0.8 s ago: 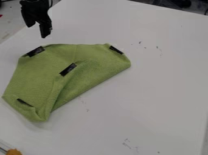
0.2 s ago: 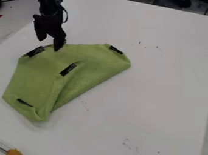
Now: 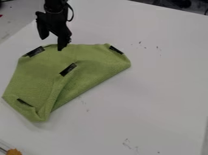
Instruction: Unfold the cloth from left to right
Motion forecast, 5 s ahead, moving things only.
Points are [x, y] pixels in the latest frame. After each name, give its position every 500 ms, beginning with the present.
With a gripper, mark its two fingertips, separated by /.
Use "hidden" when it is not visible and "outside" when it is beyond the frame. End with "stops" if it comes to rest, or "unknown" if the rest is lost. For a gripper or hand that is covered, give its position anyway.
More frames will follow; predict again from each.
green cloth: [59, 76] [59, 76] [59, 76] [59, 75] [58, 74] [61, 75] [61, 75] [61, 75] [62, 78] [63, 83] [65, 86]
black robot gripper: [43, 39]/[59, 50] [54, 54]/[72, 65] [63, 65]/[79, 74] [68, 67]/[79, 74] [70, 67]/[75, 70] [69, 63]/[81, 70] [68, 66]/[80, 74] [74, 65]/[79, 69] [81, 76]/[86, 79] [88, 94]/[93, 97] [91, 102]/[106, 108]

